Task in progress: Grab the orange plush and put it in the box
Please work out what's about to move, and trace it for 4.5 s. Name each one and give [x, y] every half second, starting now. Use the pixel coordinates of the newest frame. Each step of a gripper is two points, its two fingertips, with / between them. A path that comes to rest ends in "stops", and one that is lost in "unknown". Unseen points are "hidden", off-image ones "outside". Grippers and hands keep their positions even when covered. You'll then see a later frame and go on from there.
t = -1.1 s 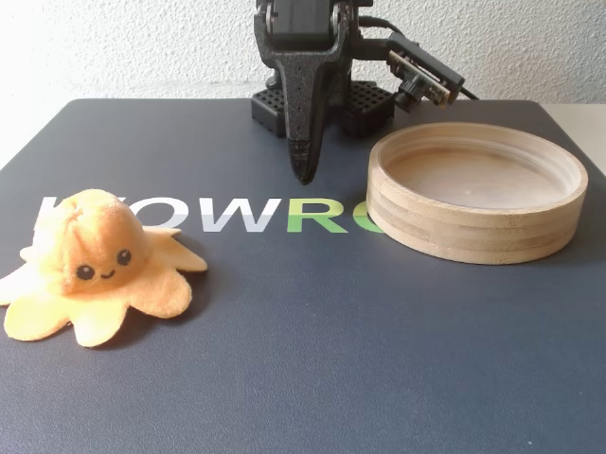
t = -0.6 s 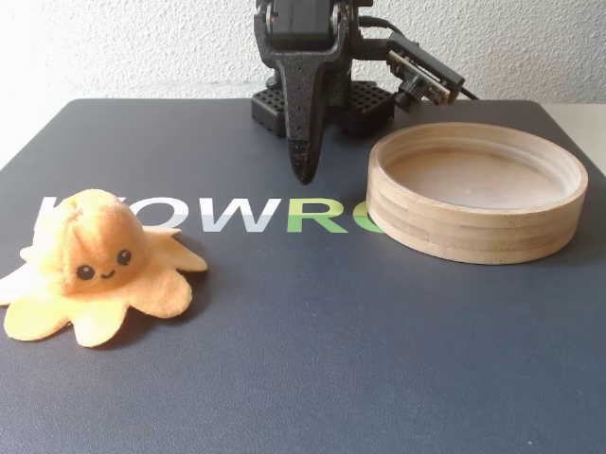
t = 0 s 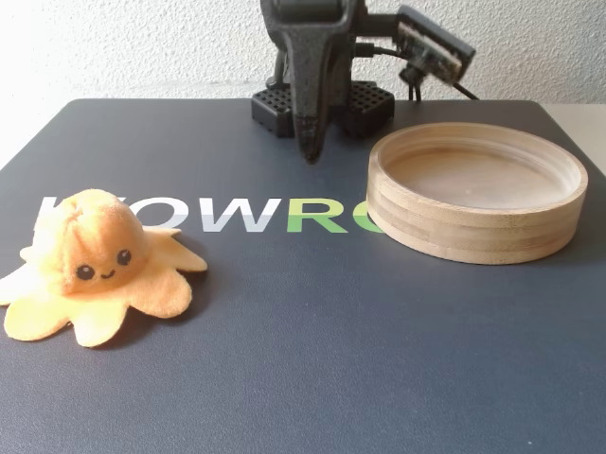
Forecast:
orange octopus plush: [98, 268] [98, 268] [100, 267] [130, 250] [328, 98] [535, 54] [511, 82] [513, 160] [513, 176] [513, 176]
black robot gripper: [311, 165]/[313, 158] [230, 131]/[236, 124] [11, 252]/[143, 213] [103, 263]/[142, 228] [310, 114]/[320, 102] [533, 76]/[518, 69] [477, 80]/[457, 64] [290, 44]/[292, 37] [294, 107]/[298, 101] [308, 164]/[311, 158]

